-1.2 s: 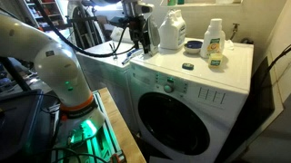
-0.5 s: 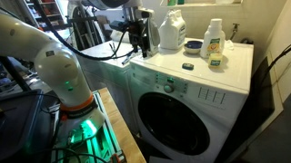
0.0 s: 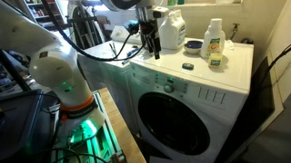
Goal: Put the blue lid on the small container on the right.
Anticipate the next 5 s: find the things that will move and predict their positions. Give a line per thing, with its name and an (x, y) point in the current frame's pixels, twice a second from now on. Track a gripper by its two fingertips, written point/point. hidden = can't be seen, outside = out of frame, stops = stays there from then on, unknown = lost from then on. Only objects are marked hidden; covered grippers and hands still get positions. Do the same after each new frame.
small blue lid: (188, 67) (188, 67) (188, 67) (188, 67) (188, 67) (189, 66) (192, 64) (198, 60) (203, 57) (211, 51) (217, 53)
gripper: (158, 59)/(151, 53) (170, 60)/(168, 53) (175, 61)/(175, 55) (180, 61)/(180, 55) (183, 66)/(184, 59) (186, 68)/(187, 63) (190, 66)/(190, 63) (200, 61)/(198, 57) (202, 60)/(200, 56) (211, 53)/(208, 49) (217, 56)/(213, 52)

